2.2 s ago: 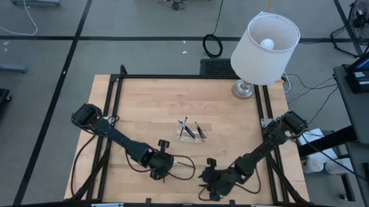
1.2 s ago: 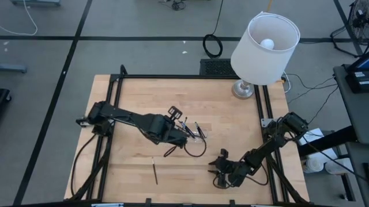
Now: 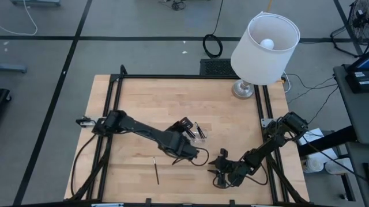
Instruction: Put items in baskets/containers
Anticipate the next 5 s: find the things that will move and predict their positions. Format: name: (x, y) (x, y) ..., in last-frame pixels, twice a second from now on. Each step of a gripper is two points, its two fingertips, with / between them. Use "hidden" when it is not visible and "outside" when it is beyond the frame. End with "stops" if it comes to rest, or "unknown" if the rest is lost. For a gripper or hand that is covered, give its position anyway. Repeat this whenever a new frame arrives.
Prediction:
thin dark makeup pencil: (156, 171) hidden (156, 171) hidden hidden hidden (178, 163) (181, 159) (185, 155) stops
robot's left gripper: (177, 122)/(174, 124) (154, 153)/(152, 157) (145, 180)/(144, 180) (152, 175)/(152, 175) (160, 175)/(160, 175) (172, 165)/(172, 165) (171, 145)/(171, 145) (182, 150)/(182, 150) (177, 151)/(177, 152) (177, 148)/(176, 149) (177, 152)/(177, 152)

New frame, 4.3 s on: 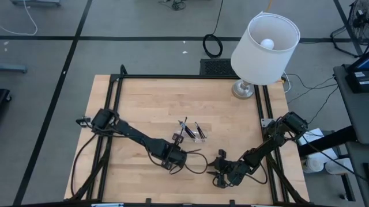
robot's left gripper: (177, 151)/(176, 151) (177, 150)/(177, 150) (178, 153)/(178, 157) (177, 153)/(177, 159) (176, 154)/(176, 159) (176, 156)/(176, 161) (178, 155)/(178, 160) (178, 153)/(178, 158) (177, 157)/(177, 158) (171, 149)/(171, 149) (175, 126)/(175, 126)

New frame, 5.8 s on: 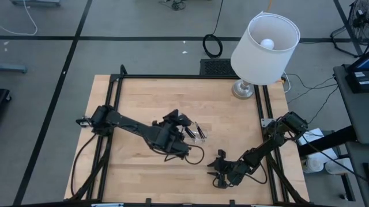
robot's left gripper: (177, 109)/(177, 109) (179, 116)/(179, 116) (184, 121)/(183, 121) (187, 120)/(182, 121) (156, 122)/(156, 122) (156, 123)/(156, 124) (147, 122)/(147, 122) (144, 127)/(144, 127) (143, 124)/(143, 124) (143, 121)/(143, 122) (143, 121)/(143, 123)
robot's right gripper: (207, 173)/(207, 167) (206, 173)/(207, 167) (206, 173)/(206, 167) (206, 174)/(206, 168) (211, 168)/(211, 168) (217, 136)/(217, 136) (228, 126)/(228, 126) (230, 123)/(230, 123) (234, 122)/(234, 122) stops

